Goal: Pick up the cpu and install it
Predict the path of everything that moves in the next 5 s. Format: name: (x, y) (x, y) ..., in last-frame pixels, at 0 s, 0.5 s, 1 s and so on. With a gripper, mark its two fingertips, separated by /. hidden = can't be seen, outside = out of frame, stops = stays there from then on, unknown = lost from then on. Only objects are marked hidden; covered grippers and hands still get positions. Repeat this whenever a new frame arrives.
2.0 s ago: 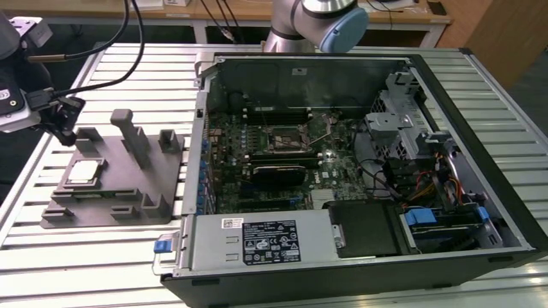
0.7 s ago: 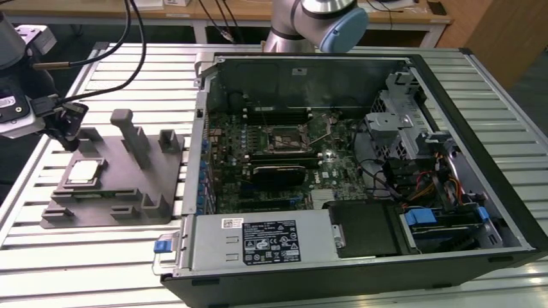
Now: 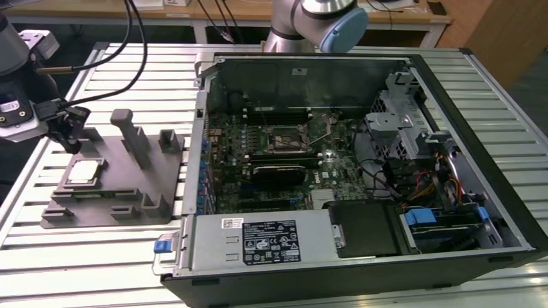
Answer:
gripper: (82, 154)/(81, 154) (84, 156)/(83, 156) (86, 159)/(85, 159) (87, 162)/(87, 162) (87, 165)/(86, 165) (88, 168)/(88, 168) (89, 170)/(89, 170) (90, 172)/(89, 172) (90, 172)/(90, 172) (93, 172)/(87, 172) (98, 172)/(81, 171)

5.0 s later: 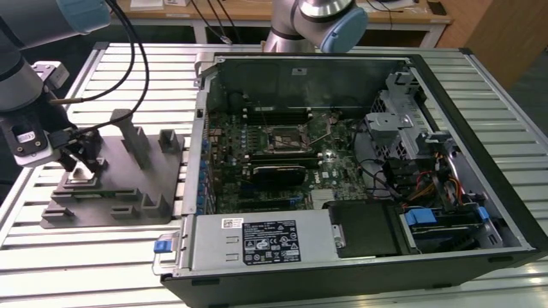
gripper: (98, 172)/(81, 171) (102, 171)/(75, 170) (106, 170)/(70, 169) (106, 170)/(69, 169) (107, 171)/(70, 170) (108, 172)/(72, 172) (110, 173)/(73, 174) stops

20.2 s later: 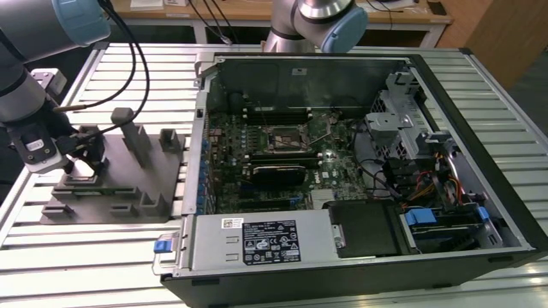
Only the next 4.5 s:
silver square CPU: (83, 168) (81, 165) (79, 163) (77, 161) (75, 158) (73, 156) (71, 154) (68, 151) (65, 148) (63, 145)
gripper: (102, 172)/(79, 173) (102, 172)/(79, 172) (100, 169)/(77, 170) (98, 167)/(74, 168) (96, 164)/(72, 165) (94, 161)/(69, 162) (92, 159)/(68, 160) (90, 157)/(66, 158) (88, 154)/(63, 154) (86, 151)/(60, 152)

